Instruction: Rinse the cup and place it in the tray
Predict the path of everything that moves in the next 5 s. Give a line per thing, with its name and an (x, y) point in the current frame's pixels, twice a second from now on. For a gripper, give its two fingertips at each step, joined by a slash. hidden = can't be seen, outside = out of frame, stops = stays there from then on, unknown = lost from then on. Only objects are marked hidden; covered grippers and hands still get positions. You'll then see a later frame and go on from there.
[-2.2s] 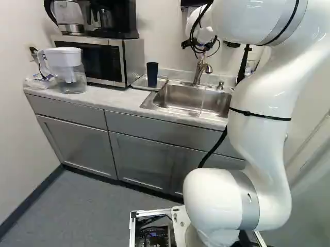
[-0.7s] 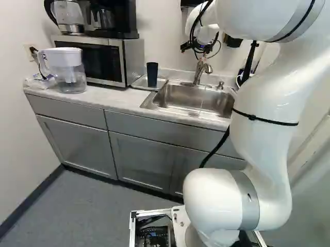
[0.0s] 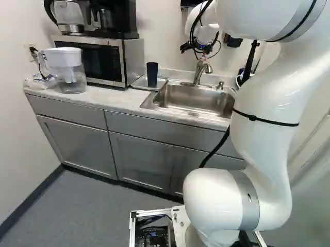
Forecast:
robot gripper: (182, 52)/(204, 55) (181, 51)/(203, 53) (179, 50)/(202, 53) (177, 54)/(201, 57) (177, 58)/(201, 61) (177, 64)/(202, 67) (178, 71)/(203, 72) (180, 74)/(206, 75) (183, 76)/(209, 78) (186, 78)/(213, 80) (186, 78)/(213, 80)

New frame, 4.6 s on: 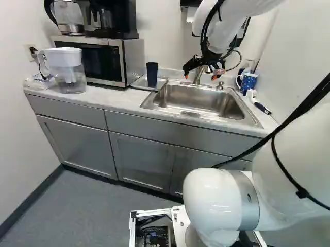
robot gripper: (186, 78)/(213, 80) (186, 78)/(213, 80) (186, 78)/(213, 80) (186, 78)/(213, 80) (186, 78)/(213, 80) (186, 78)/(213, 80) (186, 78)/(213, 80) (186, 79)/(212, 81) (184, 82)/(210, 83) (181, 86)/(207, 89) (177, 93)/(202, 95)

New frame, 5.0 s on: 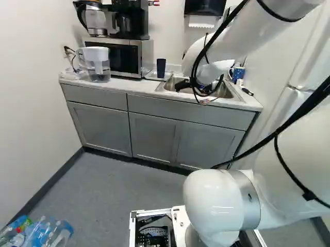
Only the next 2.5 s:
robot gripper: (177, 93)/(202, 95) (174, 100)/(197, 102) (171, 107)/(195, 109) (170, 111)/(193, 114) (169, 114)/(192, 117) (168, 115)/(191, 119)

